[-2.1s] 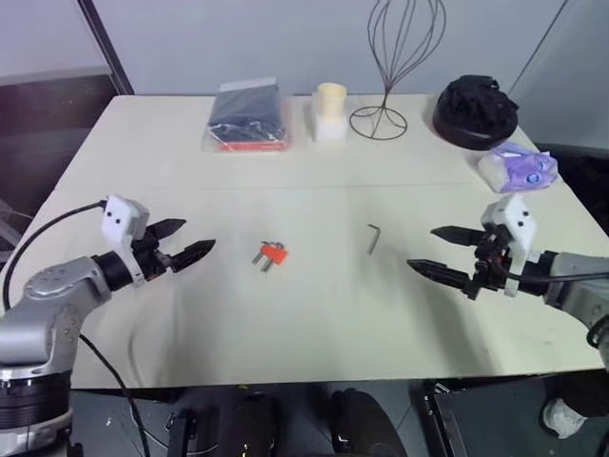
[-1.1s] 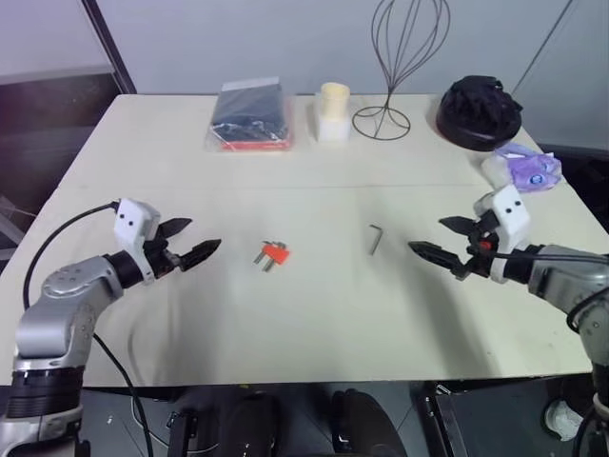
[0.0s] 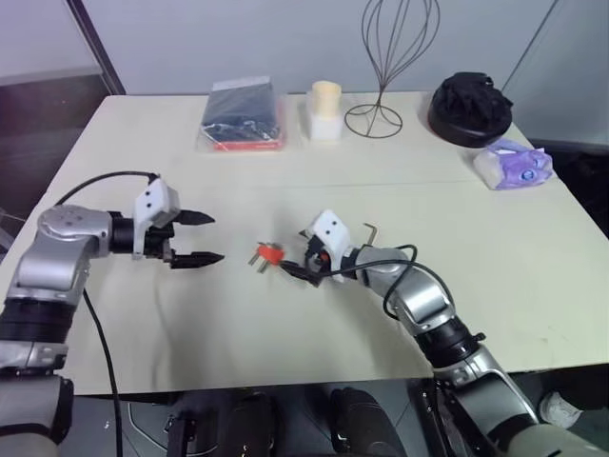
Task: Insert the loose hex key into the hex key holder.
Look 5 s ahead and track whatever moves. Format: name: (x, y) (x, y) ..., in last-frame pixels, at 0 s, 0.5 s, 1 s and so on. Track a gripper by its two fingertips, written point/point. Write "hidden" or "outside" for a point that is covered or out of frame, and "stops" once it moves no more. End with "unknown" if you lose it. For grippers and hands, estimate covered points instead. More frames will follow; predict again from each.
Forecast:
orange hex key holder with keys: (268, 255) (267, 255) (262, 257) (294, 193) (303, 165) (298, 172) (299, 177) (299, 178) (299, 178) (296, 180) (280, 194)
left gripper: (216, 221)/(226, 257) (214, 225)/(226, 261) (213, 221)/(226, 257) (238, 187)/(254, 216) (273, 163)/(291, 186) (300, 158)/(316, 178) (303, 163)/(315, 175) (300, 166)/(314, 185) (300, 169)/(313, 185) (302, 178)/(309, 185) (288, 193)/(293, 199)
right gripper: (279, 264)/(299, 232) (262, 273)/(284, 245) (265, 264)/(273, 251) (302, 203)/(308, 184) (313, 177)/(315, 154) (309, 184)/(310, 162) (308, 186)/(310, 165) (309, 188)/(309, 166) (309, 188)/(309, 166) (319, 189)/(325, 163) (359, 199)/(385, 160)

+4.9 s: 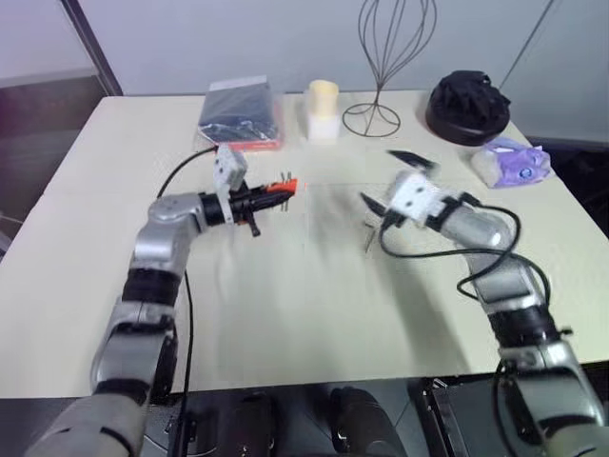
orange hex key holder with keys: (282, 189) (272, 216) (268, 235) (268, 238) (264, 231) (271, 201) (271, 203) (268, 213) (267, 223) (266, 227) (277, 207)
L-shaped metal hex key: (369, 236) (371, 237) (372, 237) (370, 237) hidden (377, 122) (381, 222) (385, 246) (391, 242) (392, 242) (376, 187)
left gripper: (290, 188)/(295, 193) (281, 215)/(285, 220) (277, 234)/(281, 239) (277, 237)/(281, 242) (273, 230)/(277, 235) (280, 200)/(284, 205) (279, 203)/(284, 208) (276, 213)/(281, 218) (275, 224)/(280, 229) (275, 228)/(280, 232) (285, 207)/(289, 212)
right gripper: (360, 193)/(386, 151) (356, 223)/(382, 194) (354, 240)/(377, 222) (363, 233)/(374, 227) (368, 230)/(374, 227) (376, 129)/(382, 127) (377, 215)/(382, 212) (376, 244)/(384, 235) (379, 242)/(394, 228) (384, 238)/(389, 234) (372, 179)/(376, 176)

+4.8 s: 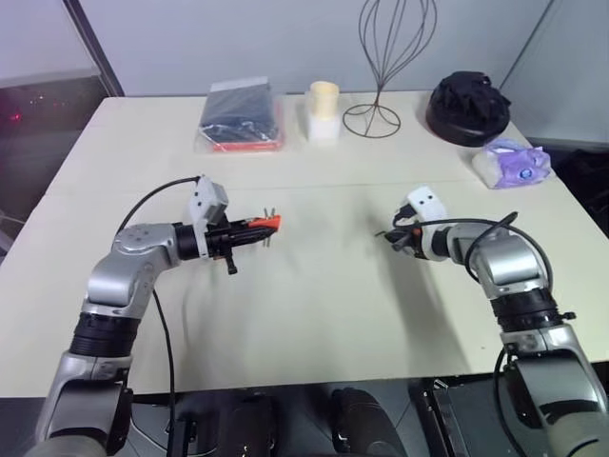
orange hex key holder with keys: (265, 225) (293, 181) (305, 171) (309, 166) (308, 164) (306, 165) (306, 166) (308, 168) (307, 169) (307, 165) (310, 161)
L-shaped metal hex key: (392, 240) (353, 107) (339, 109) (330, 117) (326, 125) (324, 129) (324, 131) (322, 134) (321, 137) (321, 139) (320, 147)
left gripper: (273, 225)/(278, 229) (302, 181)/(306, 186) (314, 172)/(318, 177) (318, 166)/(323, 170) (317, 164)/(322, 169) (314, 165)/(319, 170) (314, 166)/(319, 170) (316, 167)/(321, 172) (316, 168)/(321, 172) (316, 164)/(321, 169) (319, 160)/(323, 166)
right gripper: (384, 235)/(388, 232) (354, 94)/(359, 92) (341, 97)/(345, 94) (331, 105)/(336, 103) (326, 113)/(331, 111) (326, 119)/(330, 116) (324, 120)/(329, 117) (321, 122)/(326, 119) (320, 125)/(324, 122) (321, 126)/(325, 123) (306, 137)/(324, 132)

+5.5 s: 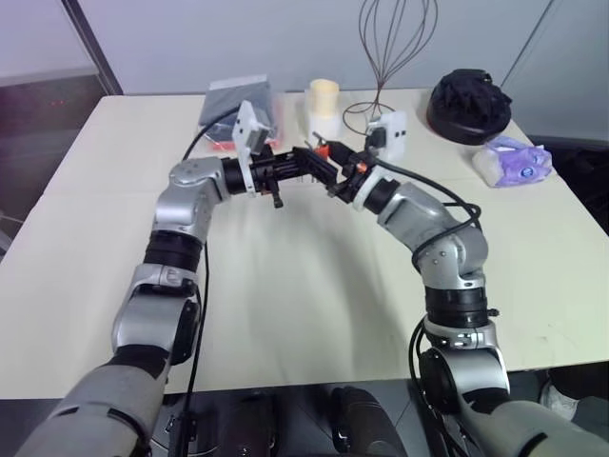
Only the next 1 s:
orange hex key holder with keys: (313, 157) (286, 186) (257, 235)
L-shaped metal hex key: (320, 155) (293, 185) (265, 232)
left gripper: (322, 157)/(325, 163) (294, 185)/(298, 190) (266, 232)/(269, 235)
right gripper: (292, 149)/(323, 141) (332, 206)/(359, 179) (332, 225)/(356, 193)

